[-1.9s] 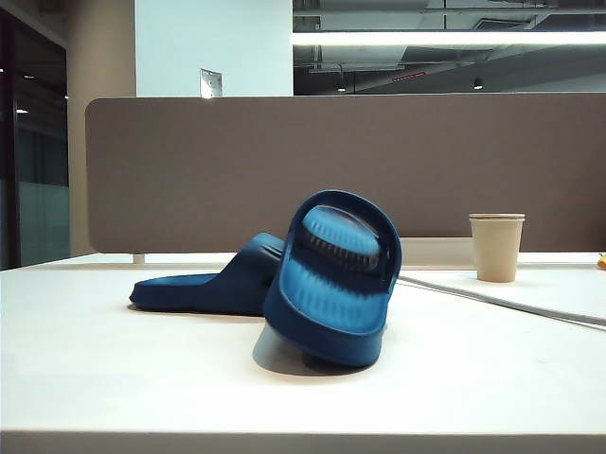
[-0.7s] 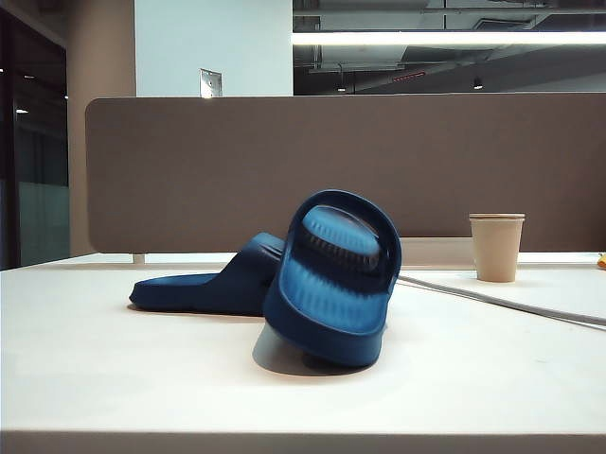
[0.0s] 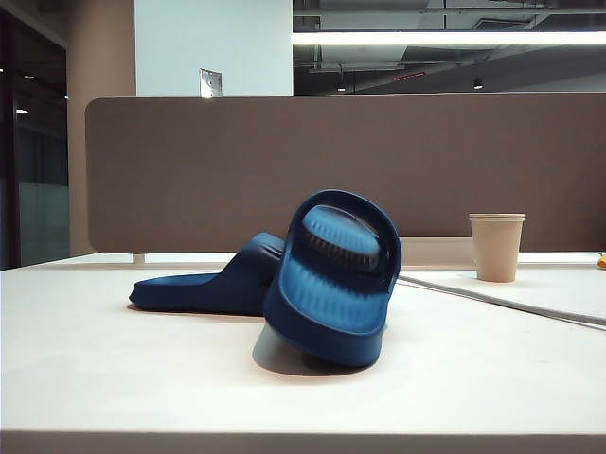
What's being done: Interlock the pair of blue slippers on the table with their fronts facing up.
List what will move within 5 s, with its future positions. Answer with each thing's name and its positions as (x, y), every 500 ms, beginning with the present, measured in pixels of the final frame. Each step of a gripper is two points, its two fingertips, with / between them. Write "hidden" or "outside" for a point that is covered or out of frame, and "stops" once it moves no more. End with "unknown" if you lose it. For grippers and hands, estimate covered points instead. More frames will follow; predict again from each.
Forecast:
robot's left gripper: outside outside outside outside outside (94, 94)/(94, 94) (136, 195)/(136, 195) (149, 156)/(149, 156) (175, 130)/(175, 130) (175, 152)/(175, 152) (202, 160)/(202, 160)
robot's right gripper: outside outside outside (581, 64)/(583, 66) (520, 66)/(522, 68) (497, 106)/(498, 107) (470, 110)/(472, 111) (438, 142)/(440, 142) (399, 161)/(400, 162) (360, 170)/(364, 174) (364, 183)/(372, 191)

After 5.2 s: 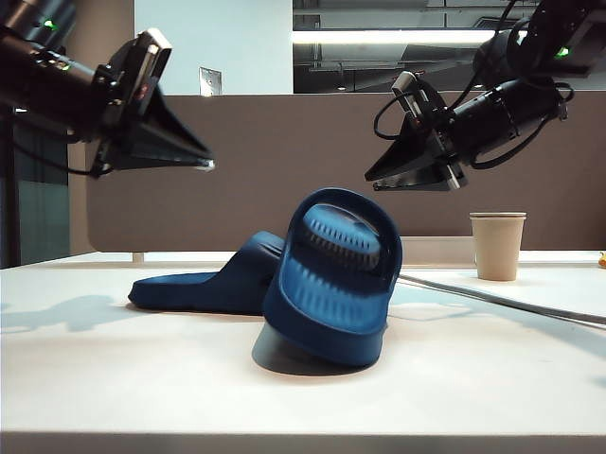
blue slipper: (332, 279) (332, 279) (332, 279) (332, 279) (332, 279) (331, 277) (330, 272) (337, 269) (358, 237) (384, 226) (415, 223)
robot's left gripper: (214, 158)/(216, 154) (222, 147)/(223, 144) (222, 146)/(223, 144) (222, 146)/(223, 143) (222, 146)/(223, 143) (222, 146)/(223, 144) (221, 148)/(222, 146) (212, 164)/(214, 161) (210, 171)/(212, 168) (206, 179)/(208, 176) (206, 180)/(208, 177)
robot's right gripper: (362, 180)/(370, 189) (349, 199)/(359, 216) (356, 197)/(363, 223) (355, 220)/(363, 246) (354, 218)/(360, 246) (342, 224)/(347, 253) (342, 235)/(343, 243) (352, 229)/(353, 237) (380, 180)/(381, 187) (412, 163)/(415, 170) (447, 175)/(454, 180)

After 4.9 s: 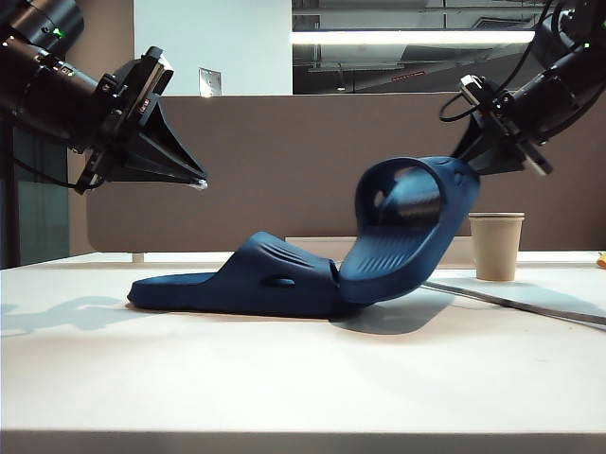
blue slipper: (410, 229) (438, 195) (474, 146) (497, 188) (506, 218) (517, 237) (512, 269) (507, 288) (505, 295) (498, 295) (496, 295)
robot's left gripper: (206, 179)/(208, 177) (206, 180)/(208, 177) (209, 174)/(211, 171) (213, 169)/(215, 166) (217, 163)/(218, 160) (217, 164)/(218, 160) (217, 163)/(219, 160) (217, 163)/(219, 160) (217, 163)/(219, 160) (217, 164)/(221, 155) (216, 165)/(222, 154)
robot's right gripper: (440, 175)/(446, 180) (474, 143)/(481, 148) (517, 74)/(524, 79) (565, 104)/(574, 110) (586, 135)/(595, 141) outside outside outside outside (604, 290)/outside outside

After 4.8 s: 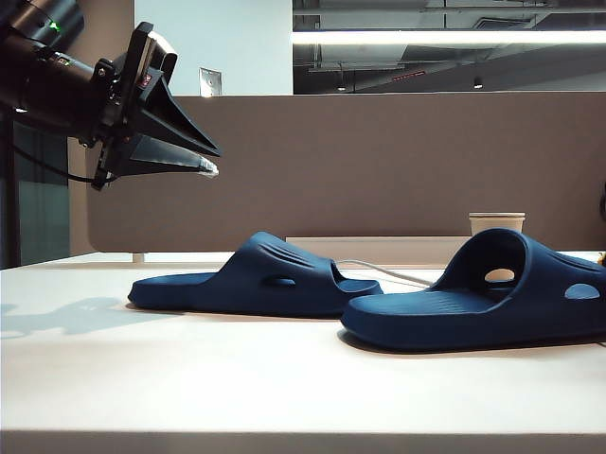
robot's left gripper: (216, 166)/(222, 154) (214, 169)/(220, 157) (210, 180)/(216, 168) (213, 200)/(222, 184) (246, 215)/(258, 196) (247, 221)/(268, 186) (219, 213)/(241, 184) (130, 252)/(161, 232) (116, 301)/(149, 278) (126, 294)/(157, 272) (131, 305)/(161, 283)
robot's right gripper: (604, 265)/outside (557, 158)/(586, 178) (475, 107)/(502, 126) (448, 128)/(472, 151) (414, 124)/(438, 147) (412, 138)/(436, 161) (393, 210)/(416, 233) (380, 202)/(402, 226) (355, 187)/(375, 213) (341, 180)/(360, 207) (328, 177)/(348, 205)

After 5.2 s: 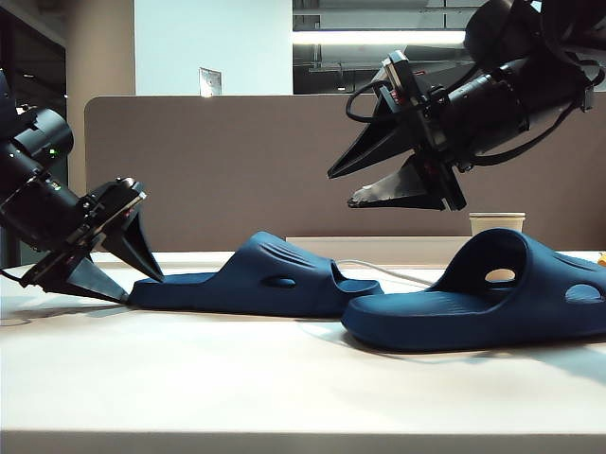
blue slipper: (258, 282) (242, 294) stops
robot's left gripper: (135, 303)/(164, 283) (153, 290)/(158, 286) (158, 238)/(163, 233) outside (150, 51)/(157, 43) (220, 238)/(239, 210) (276, 204)/(305, 190) (219, 213)/(265, 231) (258, 209)/(295, 240) (259, 243)/(292, 279) (257, 261)/(286, 301)
robot's right gripper: (326, 177)/(345, 205) (326, 176)/(345, 204) (327, 179)/(347, 207) (325, 184)/(347, 207) (333, 108)/(353, 134) (367, 73)/(391, 100) (369, 83)/(394, 109) (371, 85)/(396, 110) (371, 86)/(396, 110) (414, 146)/(439, 161) (420, 152)/(444, 167)

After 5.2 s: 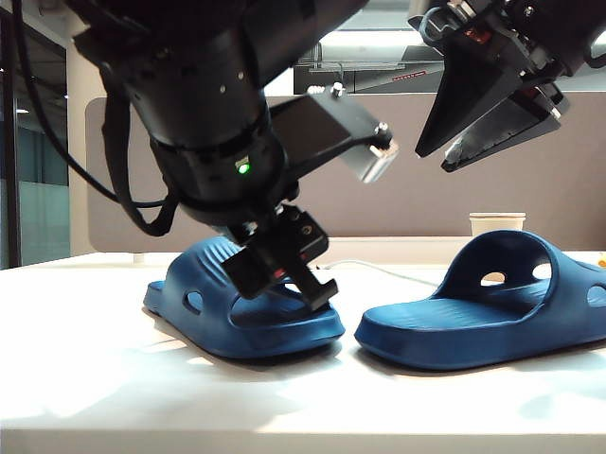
blue slipper: (243, 299) (241, 298) (236, 296) (231, 286) (229, 259) (222, 233) (184, 206) (114, 252) (91, 304) (104, 303) (114, 306)
robot's left gripper: (262, 247)/(291, 285) (251, 257)/(277, 295) (251, 283)/(263, 304) (239, 285)/(240, 286) (242, 236)/(242, 237) (224, 183)/(225, 184) (195, 133)/(195, 134) (83, 205)/(82, 206) (73, 277)/(71, 278) (82, 267)/(80, 268) (89, 290)/(86, 296)

